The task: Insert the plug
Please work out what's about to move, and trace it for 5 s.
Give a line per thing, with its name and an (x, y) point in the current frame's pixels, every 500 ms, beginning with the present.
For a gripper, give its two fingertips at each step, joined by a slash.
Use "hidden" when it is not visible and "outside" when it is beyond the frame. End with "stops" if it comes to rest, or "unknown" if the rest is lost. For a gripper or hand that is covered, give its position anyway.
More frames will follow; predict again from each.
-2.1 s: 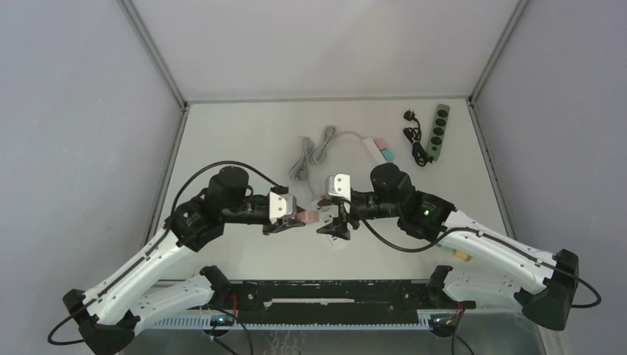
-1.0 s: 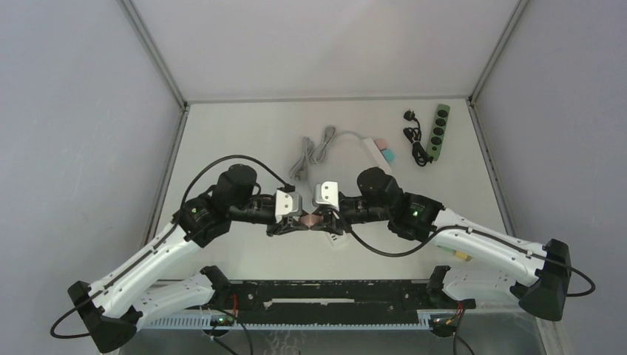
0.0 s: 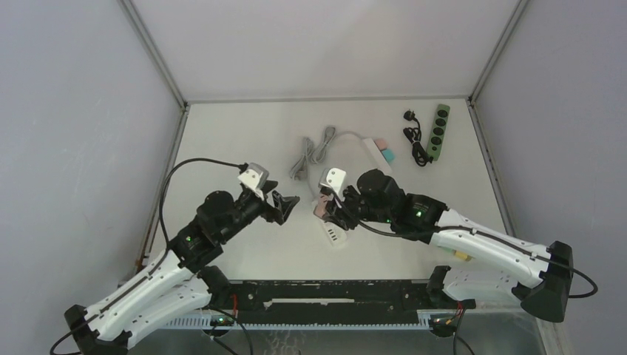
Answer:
pink plug adapter: (322, 207) (324, 204) hidden hidden hidden hidden (332, 216) (332, 216) (332, 216) hidden hidden
robot's left gripper: (278, 183)/(298, 196) (275, 187)/(298, 186) (287, 196)/(306, 192) (305, 210)/(317, 205) (314, 213)/(321, 210) stops

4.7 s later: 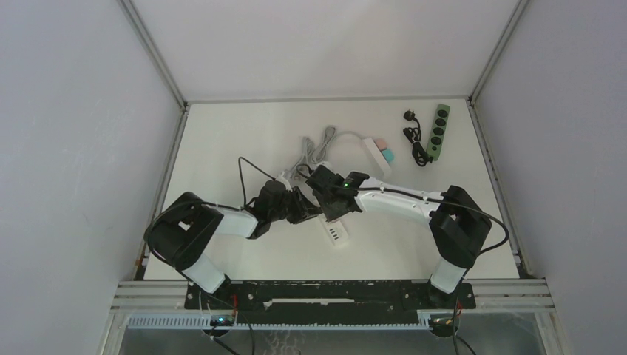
robot's left gripper: (317, 213)/(321, 211) (318, 213)/(321, 211) (318, 213)/(321, 211) (317, 213)/(321, 211) (318, 213)/(321, 211) (317, 213)/(321, 211) (317, 212)/(320, 210) (316, 212)/(320, 210) (314, 215)/(319, 211) (299, 209)/(311, 204) (246, 189)/(269, 181)
robot's right gripper: (330, 216)/(337, 212) (330, 216)/(337, 213) (330, 217)/(337, 214) (330, 218)/(336, 215) (330, 218)/(337, 215) (330, 221)/(337, 217) (330, 220)/(337, 217) (329, 219)/(335, 216) (324, 230)/(337, 223) (323, 235)/(344, 225) (321, 243)/(342, 233)

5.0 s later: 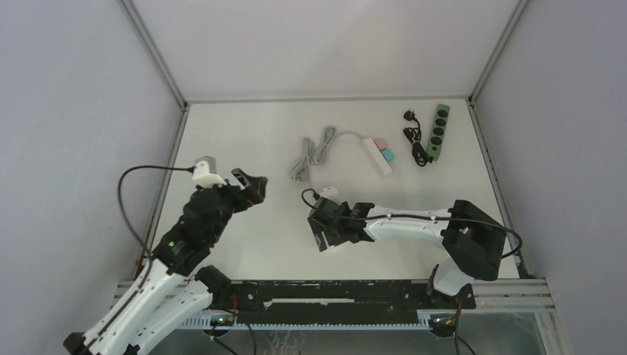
white USB power strip: (326, 228) (326, 228) (333, 192) (335, 172) stops
green power strip: (438, 132) (438, 132) (438, 132) (438, 132) (438, 132) (438, 132) (438, 132) (438, 132) (438, 132) (438, 147) (427, 175)
robot's left gripper: (240, 186)/(265, 178) (196, 176)/(227, 169) (193, 180)/(225, 173) (191, 181)/(223, 174) (189, 182)/(221, 174) (189, 182)/(220, 174) (189, 181)/(221, 174) (191, 181)/(223, 173) (191, 180)/(223, 173) (189, 181)/(221, 173) (185, 181)/(217, 174)
robot's right gripper: (321, 243)/(342, 233) (326, 239)/(339, 233) (334, 202)/(347, 198) (333, 179)/(348, 176) (330, 168)/(352, 163) (382, 137)/(406, 138) (427, 135)/(449, 144) (427, 136)/(446, 144) (430, 142)/(446, 149) (430, 158)/(442, 163) (419, 186)/(432, 191)

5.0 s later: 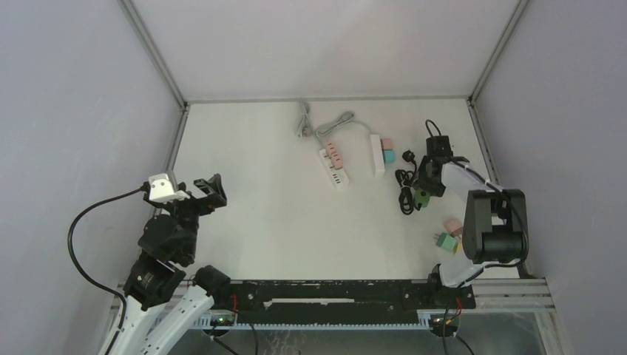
pink plug adapter: (336, 159) (336, 159) (336, 159) (324, 163) (301, 166) stops
white USB power strip: (334, 169) (334, 169) (333, 169) (322, 170) (297, 172) stops
green power strip: (426, 177) (405, 195) (376, 209) (340, 218) (318, 219) (328, 214) stops
robot's right gripper: (418, 188)/(430, 193) (399, 208)/(412, 212) (364, 228)/(378, 231) (335, 237)/(349, 237) (317, 238)/(330, 235) (330, 232)/(343, 228) (327, 231)/(349, 224) (351, 217)/(377, 214) (416, 204)/(439, 219) (453, 211)/(469, 233) (453, 212)/(465, 229)

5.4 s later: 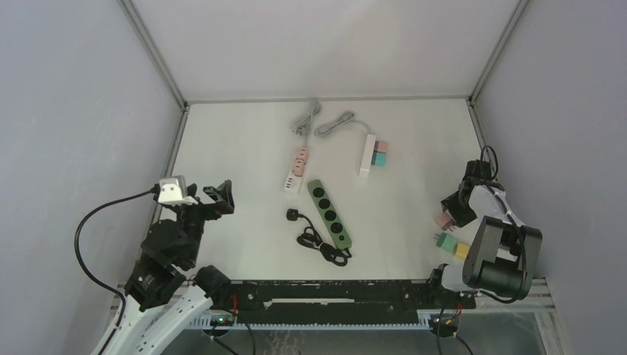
pink plug adapter: (445, 221) (435, 219) (426, 216) (418, 215) (416, 213) (415, 213) (405, 208) (392, 203) (372, 198) (347, 198) (334, 193)
robot's left gripper: (197, 183)/(229, 180) (198, 183)/(229, 180) (198, 183)/(229, 180) (198, 183)/(229, 180) (198, 183)/(229, 180) (198, 183)/(229, 180) (208, 181)/(239, 181) (247, 185)/(273, 189) (270, 193)/(291, 194) (286, 193)/(306, 193) (302, 195)/(323, 201)
robot's right gripper: (446, 212)/(455, 223) (429, 209)/(445, 224) (429, 210)/(448, 223) (402, 211)/(423, 221) (408, 206)/(428, 214) (405, 212)/(423, 217) (404, 209)/(416, 212) (387, 194)/(400, 196) (367, 188)/(379, 191) (342, 189)/(351, 192) (331, 184)/(340, 190)

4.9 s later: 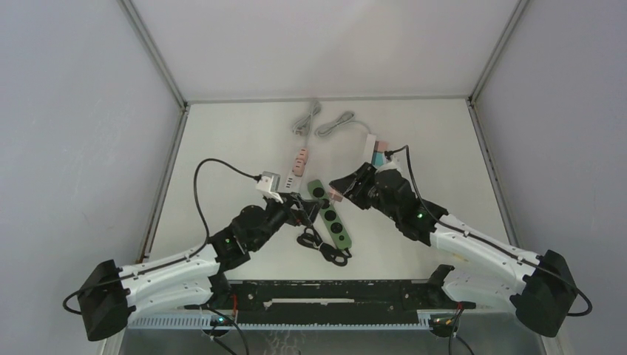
pink plug adapter: (335, 193) (328, 194) (326, 194) (324, 195) (324, 195) (324, 197) (317, 190) (322, 202) (330, 219) stops
robot's left gripper: (300, 194)/(322, 200) (309, 192)/(328, 200) (313, 190)/(327, 197) (316, 190)/(324, 194) (316, 191)/(326, 196) (319, 193)/(324, 196) (310, 187)/(315, 192) (314, 201)/(318, 207) (324, 215)/(326, 222) (326, 219)/(327, 226) (326, 219)/(327, 227)
robot's right gripper: (332, 184)/(340, 190) (327, 184)/(334, 191) (324, 184)/(332, 191) (320, 188)/(328, 194) (320, 187)/(328, 193) (320, 188)/(329, 192) (323, 188)/(339, 188) (335, 214)/(344, 197) (334, 231)/(335, 209) (332, 233)/(332, 216) (329, 230)/(328, 223)

